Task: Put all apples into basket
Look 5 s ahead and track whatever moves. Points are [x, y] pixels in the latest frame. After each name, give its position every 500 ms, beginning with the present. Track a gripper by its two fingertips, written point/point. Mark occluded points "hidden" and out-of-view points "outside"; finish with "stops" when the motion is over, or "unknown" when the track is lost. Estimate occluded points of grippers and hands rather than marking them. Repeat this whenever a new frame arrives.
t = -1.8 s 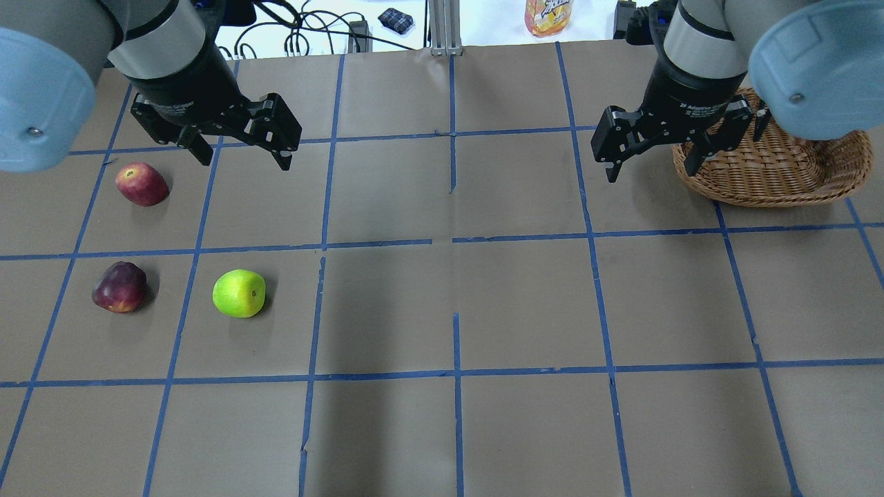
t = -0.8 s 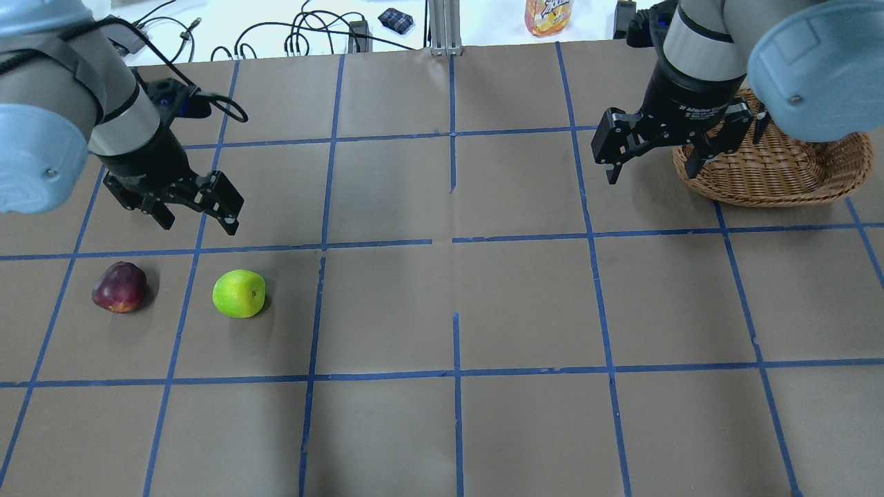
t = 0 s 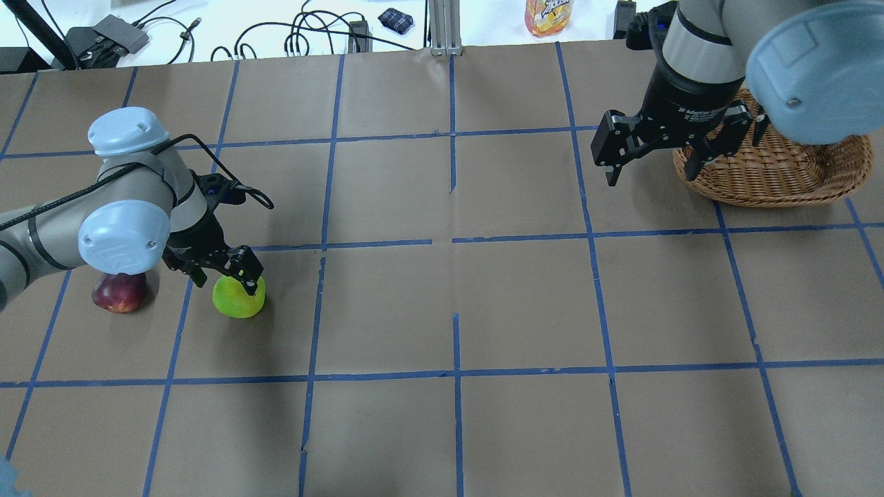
green apple: [239, 293] [237, 293] [275, 267] [350, 234] [430, 237] [450, 242] stops
robot's left gripper: [206, 283]/[252, 290] [215, 291]/[258, 298] [237, 274]/[272, 276] [337, 235]/[374, 229] [420, 241]/[456, 234] [433, 247]/[469, 240] [421, 228]/[469, 217] [342, 204]/[393, 193] [196, 219]/[252, 219] [101, 233]/[152, 246] [88, 272]/[134, 286]
robot's right gripper: [613, 180]/[684, 176] [612, 181]/[684, 176] [611, 181]/[683, 176] [613, 181]/[685, 176] [612, 185]/[684, 181] [612, 189]/[683, 184] [607, 207]/[677, 203] [567, 213]/[632, 208] [482, 221]/[541, 219] [443, 226]/[498, 226] [431, 226]/[483, 226]

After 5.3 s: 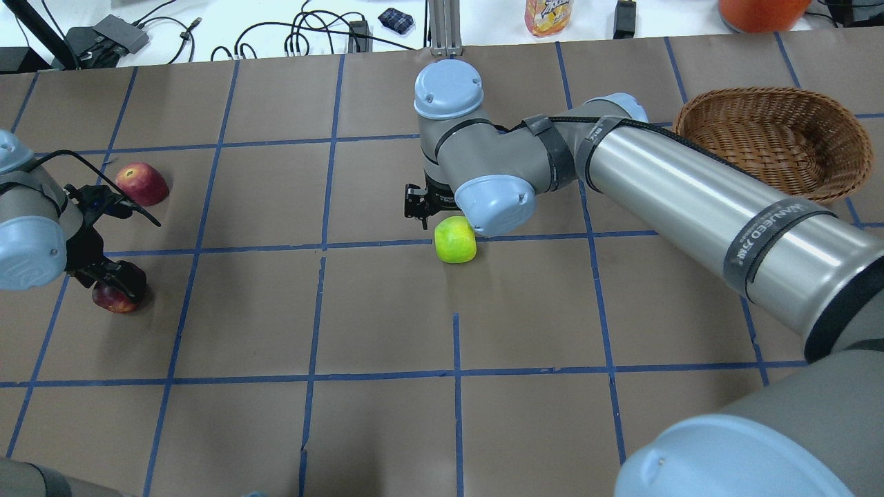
green apple: [454, 239] [454, 239] [458, 232] [531, 191] [677, 147] [798, 126] [818, 129] [813, 134] stops
dark purple-red apple: [120, 287] [120, 287] [115, 289] [108, 292] [143, 270] [213, 236] [328, 218] [414, 221] [442, 233] [453, 235] [453, 235]
robot's left gripper: [94, 284]/[137, 298] [103, 288]/[145, 301] [99, 281]/[141, 294] [97, 283]/[132, 294] [112, 262]/[148, 274] [192, 230]/[232, 239] [317, 208]/[360, 203] [406, 219]/[447, 210] [429, 237]/[469, 229] [425, 229]/[473, 220] [378, 203]/[426, 190]
robot's right gripper: [430, 226]/[479, 226] [431, 234]/[480, 234] [437, 237]/[474, 236] [492, 191]/[532, 191] [678, 139]/[722, 134] [773, 124]/[819, 119] [790, 129]/[833, 125] [786, 133]/[828, 129] [793, 136]/[835, 129] [792, 131]/[847, 121] [780, 116]/[837, 106]

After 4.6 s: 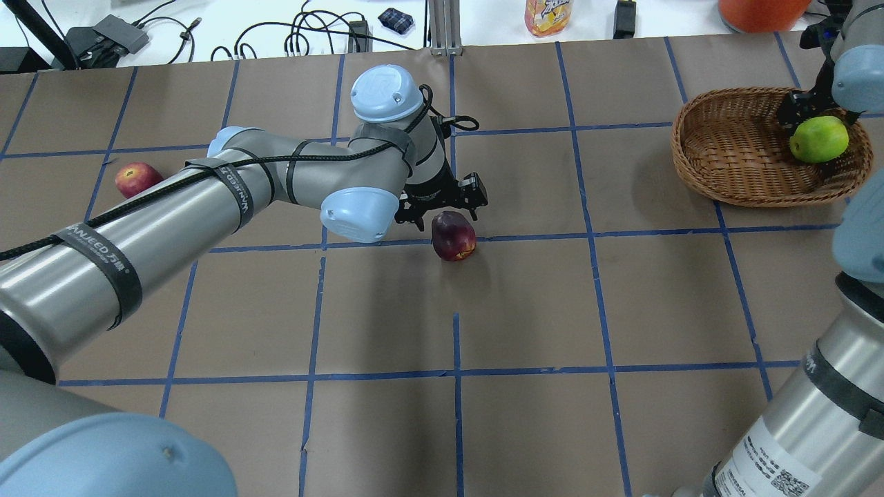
dark purple-red apple: [453, 235] [453, 235] [453, 235] [453, 235] [453, 235] [453, 235] [469, 220] [485, 205] [500, 190] [609, 162] [724, 134]
red apple: [141, 184] [141, 184] [141, 184] [141, 184] [141, 184] [141, 184] [143, 180] [145, 176] [148, 173] [238, 176] [334, 180]
robot's left gripper: [423, 227]/[471, 217] [358, 197]/[407, 183] [228, 172]/[277, 168] [128, 164]/[174, 173] [89, 181]/[134, 189] [107, 176]/[148, 182] [123, 187]/[162, 193] [129, 185]/[164, 191] [135, 175]/[168, 181] [192, 169]/[227, 172] [304, 175]/[343, 172]
robot's right gripper: [793, 130]/[848, 119] [763, 112]/[820, 103] [605, 119]/[661, 113] [484, 173]/[536, 160] [443, 213]/[492, 200] [430, 233]/[477, 220] [430, 238]/[475, 225] [433, 239]/[473, 227] [474, 193]/[514, 186] [636, 115]/[682, 117] [724, 117]/[768, 113]

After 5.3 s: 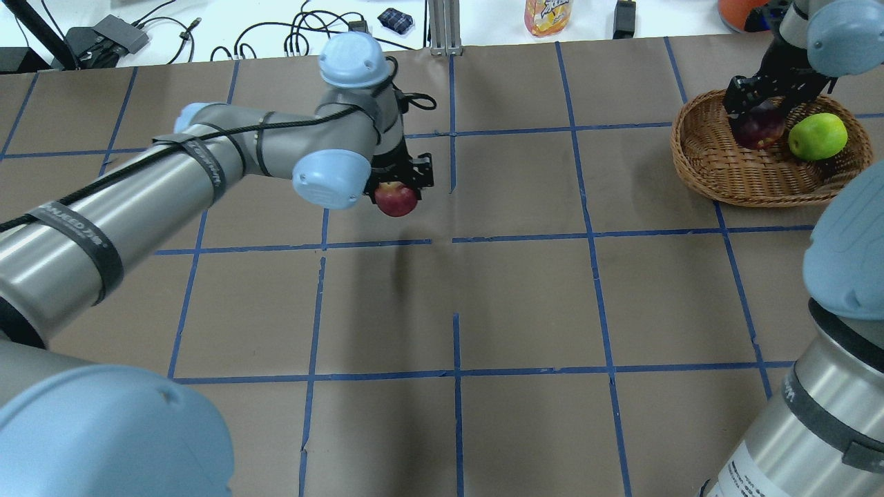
dark purple-red apple: [758, 127] [764, 136] [769, 142] [769, 142] [768, 142] hidden [768, 142] stops
red apple: [396, 196] [436, 238] [439, 249] [438, 248] [438, 247] [438, 247] [438, 247] [438, 247] [442, 240] [449, 225] [456, 210]
robot's left gripper: [376, 200]/[416, 196] [417, 248]/[456, 244] [415, 246]/[462, 237] [378, 206]/[430, 193] [298, 195]/[363, 184] [249, 220]/[320, 213] [233, 195]/[301, 193] [217, 191]/[285, 188] stops
robot's right gripper: [736, 124]/[777, 118] [744, 133]/[784, 127] [749, 142]/[794, 135] [754, 132]/[806, 125] [647, 126]/[702, 122] [506, 177]/[562, 178] [450, 215]/[501, 224] [421, 229]/[468, 242] [416, 237]/[463, 250] [411, 243]/[455, 254] [423, 218]/[464, 228]

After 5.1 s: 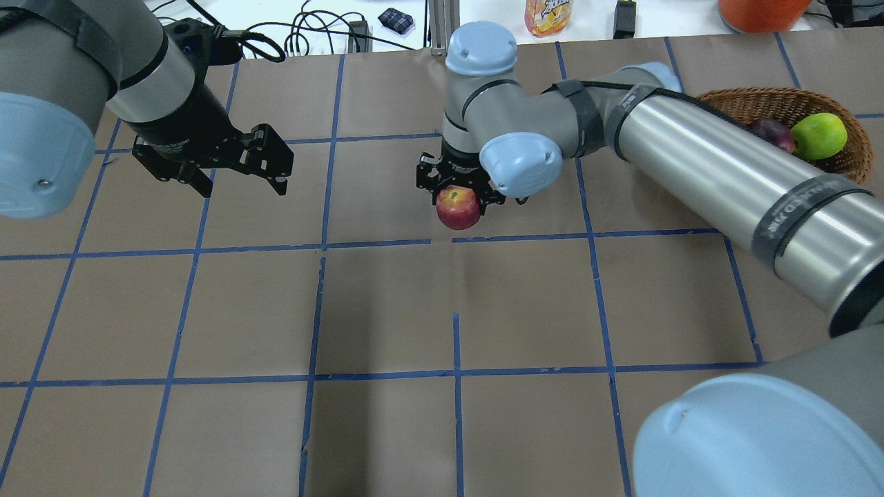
red apple: [459, 206] [603, 143] [717, 132] [744, 142] [733, 145] stops
robot's right gripper: [438, 204]/[480, 213] [576, 140]/[624, 143] [701, 131]/[747, 128] [718, 145]/[760, 141] [711, 148]/[752, 144] [714, 143]/[764, 140] [709, 126]/[765, 123] [640, 126]/[706, 127] [609, 168]/[682, 170] [617, 185]/[693, 186] [620, 187]/[696, 188]

